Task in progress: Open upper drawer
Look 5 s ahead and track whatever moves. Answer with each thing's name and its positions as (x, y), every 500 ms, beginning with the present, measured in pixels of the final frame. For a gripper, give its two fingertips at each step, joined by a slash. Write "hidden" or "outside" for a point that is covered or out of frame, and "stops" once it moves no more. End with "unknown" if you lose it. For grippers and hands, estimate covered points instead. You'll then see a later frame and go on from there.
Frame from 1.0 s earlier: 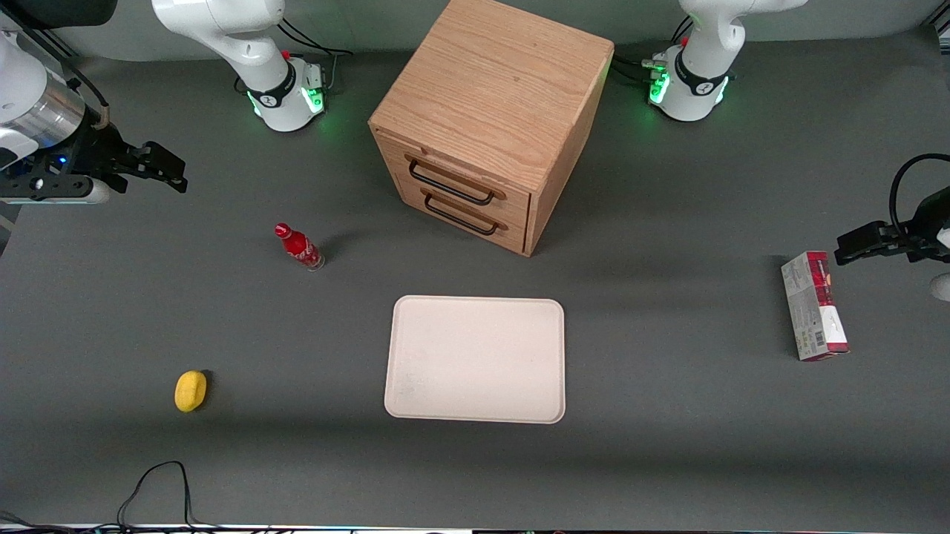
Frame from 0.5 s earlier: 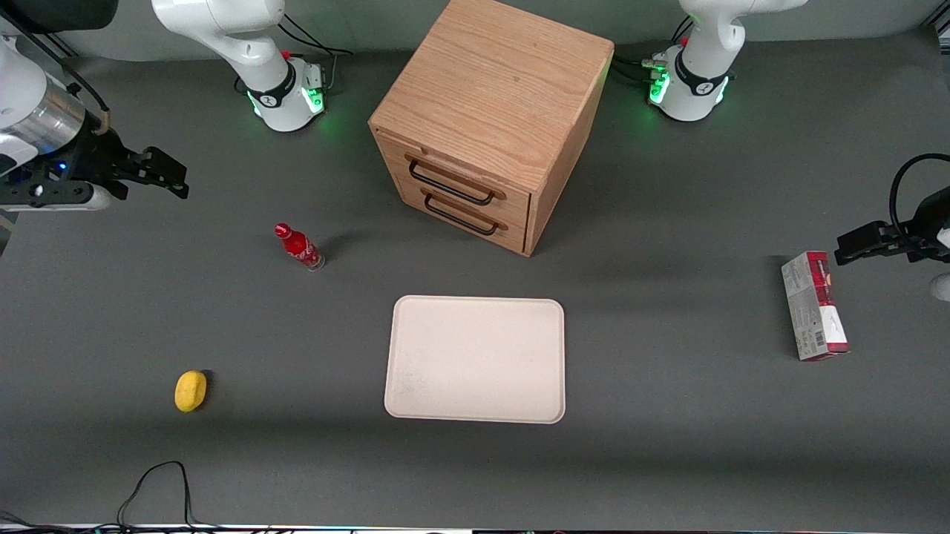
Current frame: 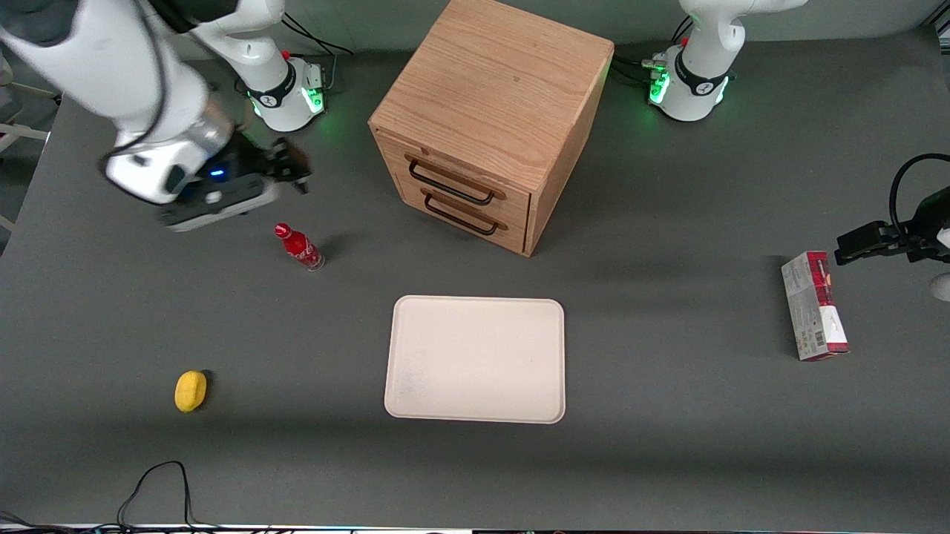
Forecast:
wooden upper drawer with black handle: (484, 122) (484, 122) (484, 122) (484, 122) (481, 126) (463, 159) (445, 193) (425, 228) (420, 236) stops
gripper: (246, 209)/(302, 189) (373, 174)/(407, 130) (414, 203)/(435, 157) (423, 220)/(442, 177) (429, 222)/(446, 179) (425, 239)/(442, 197) (392, 286)/(410, 243) (345, 341)/(367, 296) (304, 368)/(333, 320) (225, 348)/(273, 307) (145, 232)/(199, 220)

